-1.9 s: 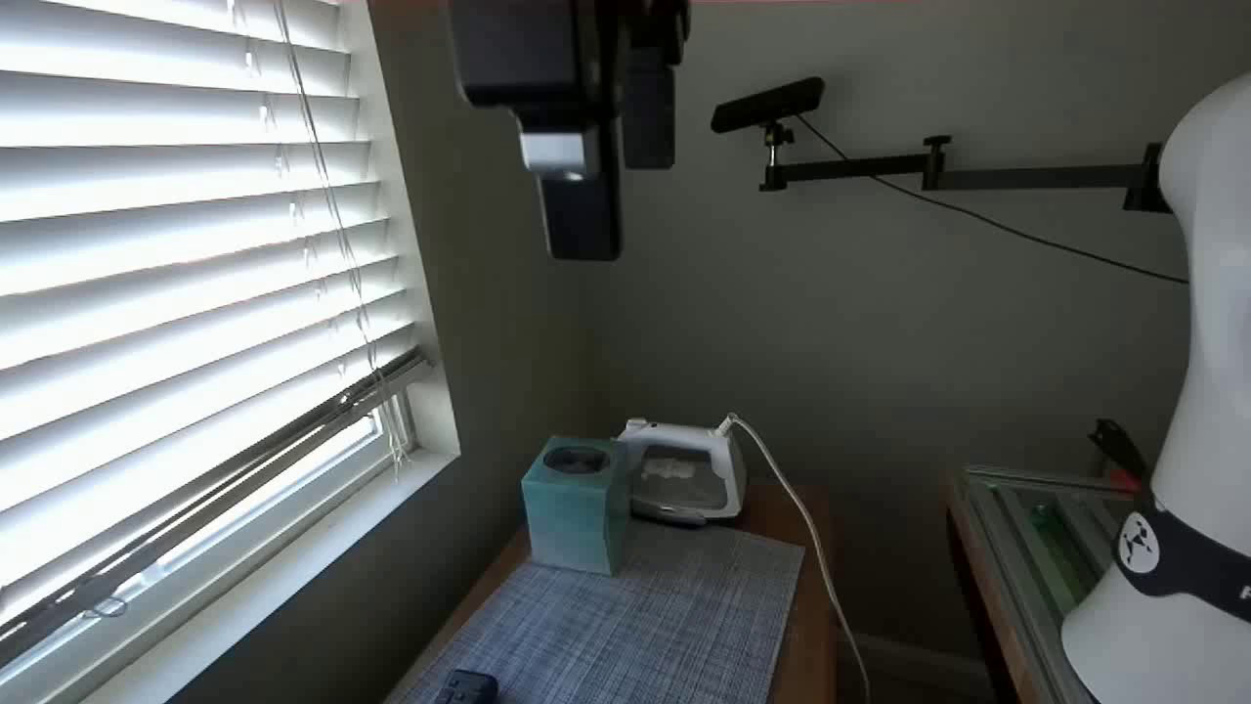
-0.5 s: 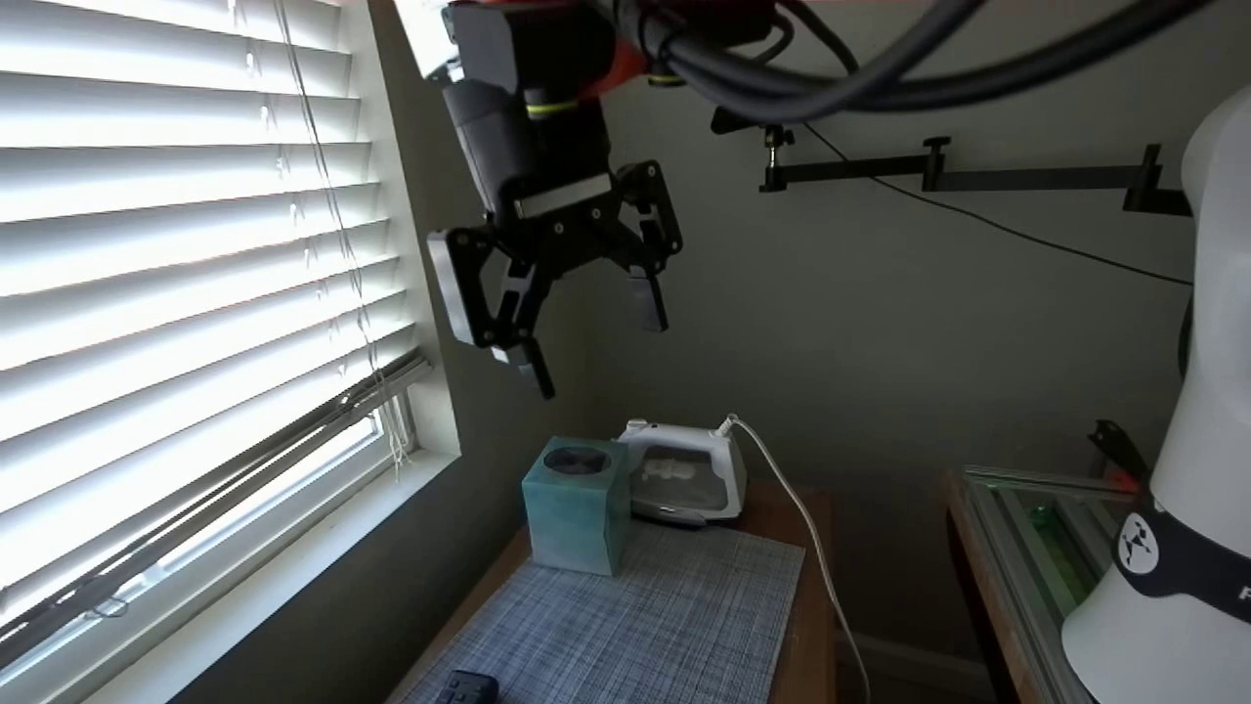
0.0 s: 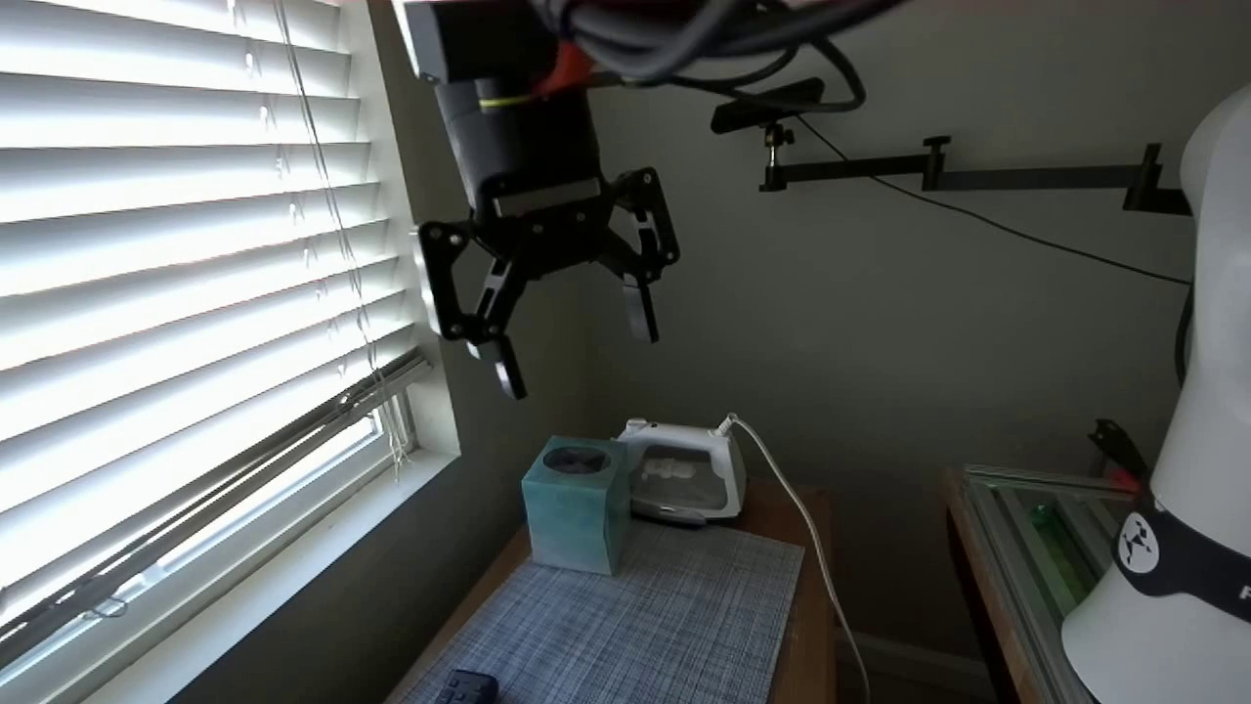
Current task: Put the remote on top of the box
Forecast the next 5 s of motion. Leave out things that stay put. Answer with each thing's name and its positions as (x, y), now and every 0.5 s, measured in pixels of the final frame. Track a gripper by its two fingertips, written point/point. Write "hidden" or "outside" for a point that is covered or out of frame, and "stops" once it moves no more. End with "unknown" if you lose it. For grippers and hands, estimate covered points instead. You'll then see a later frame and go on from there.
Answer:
black remote control: (463, 694) (463, 694) (463, 694) hidden hidden hidden hidden hidden hidden hidden (501, 597)
gripper: (641, 340)/(523, 389) (595, 458)/(482, 482) (570, 594)/(468, 603) (526, 646)/(424, 637) outside outside outside outside outside (465, 644)/(415, 636) (552, 561)/(502, 554)

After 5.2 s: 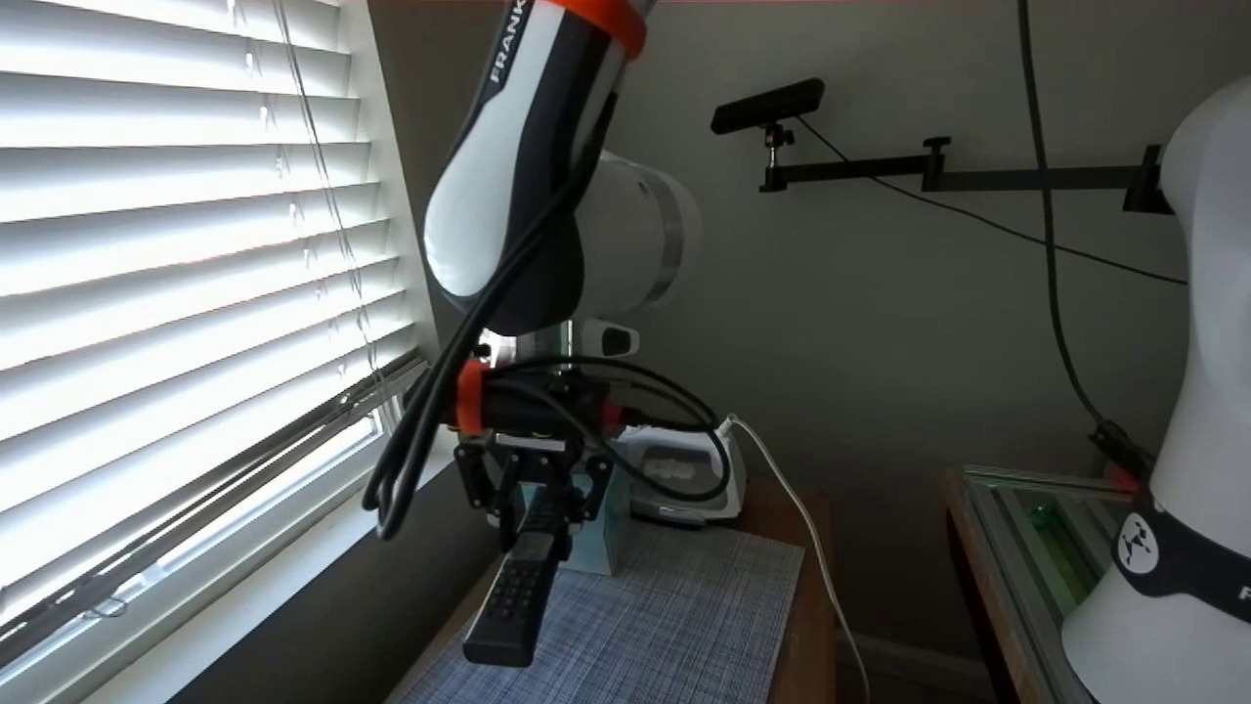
black remote control: (524, 575) (538, 497) (579, 409) (587, 405) (586, 432) (576, 450) (564, 453) stops
gripper: (562, 552)/(512, 546) (571, 485)/(530, 474) (607, 403)/(573, 392) (616, 394)/(583, 384) (619, 423)/(584, 415) (602, 442)/(565, 435) (582, 455)/(547, 448) (578, 445)/(543, 438) (592, 444)/(559, 437) stops

